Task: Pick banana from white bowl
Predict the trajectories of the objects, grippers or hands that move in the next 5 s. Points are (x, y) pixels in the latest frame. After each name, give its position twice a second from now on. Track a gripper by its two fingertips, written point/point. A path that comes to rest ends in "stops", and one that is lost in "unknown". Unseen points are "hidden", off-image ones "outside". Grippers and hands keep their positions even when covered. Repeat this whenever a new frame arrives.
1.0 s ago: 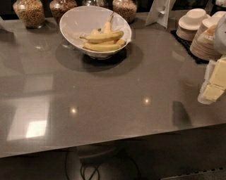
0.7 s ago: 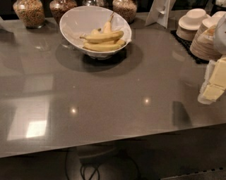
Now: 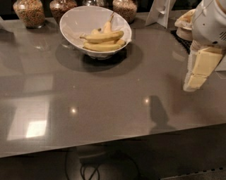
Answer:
robot gripper: (189, 89)/(176, 24) (175, 75)/(154, 14) (161, 58)/(136, 2) (146, 47)/(122, 0) (143, 44)/(120, 0) (138, 40)/(119, 0) (132, 38)/(117, 0) (121, 37)/(114, 10) (114, 37)/(111, 19) (112, 38)/(108, 22) (110, 40)/(107, 25)

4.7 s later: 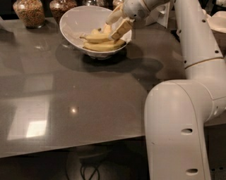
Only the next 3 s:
yellow banana: (103, 37) (102, 38) (102, 38) (103, 37) (106, 32) (109, 25) (114, 16)
robot gripper: (111, 38)/(107, 23) (110, 41)/(106, 27) (109, 45)/(105, 31) (109, 43)/(106, 30) (111, 35)/(107, 27) (115, 28)/(112, 19) (121, 19)/(118, 11)

